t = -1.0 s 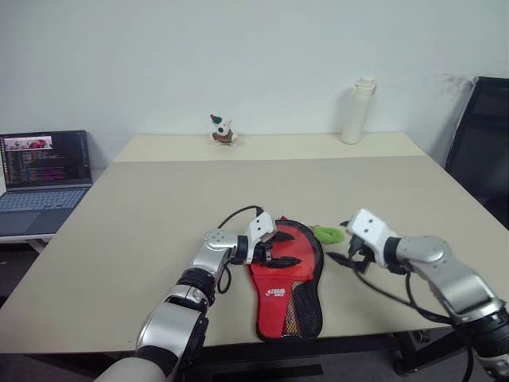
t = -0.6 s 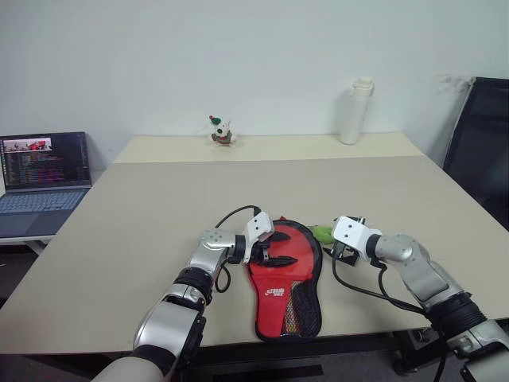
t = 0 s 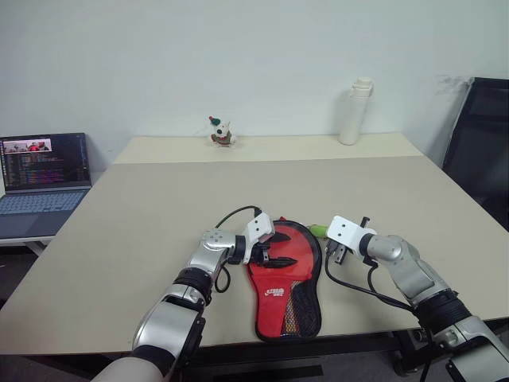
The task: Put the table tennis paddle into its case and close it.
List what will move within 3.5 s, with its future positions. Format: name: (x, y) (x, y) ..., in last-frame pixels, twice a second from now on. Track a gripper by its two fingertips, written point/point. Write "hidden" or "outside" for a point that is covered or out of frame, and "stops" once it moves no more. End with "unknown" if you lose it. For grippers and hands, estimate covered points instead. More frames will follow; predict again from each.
green plush zipper charm: (324, 232) (338, 247) (351, 290) (354, 343) (342, 377) (336, 376) (330, 369) (310, 359)
red and black paddle case: (285, 279) (288, 279) (292, 282) (294, 285) (293, 286) (292, 286) stops
left gripper: (290, 238)/(297, 261) (296, 240)/(301, 265) (299, 243)/(304, 268) (300, 246)/(306, 271) (299, 247)/(304, 271) (298, 246)/(304, 271) (296, 244)/(302, 270) (290, 242)/(297, 267)
right gripper: (329, 232)/(327, 238) (347, 248)/(345, 253) (363, 294)/(361, 299) (369, 349)/(367, 354) (361, 379)/(357, 380) (361, 363)/(357, 369) (358, 293)/(354, 308) (352, 257)/(347, 275)

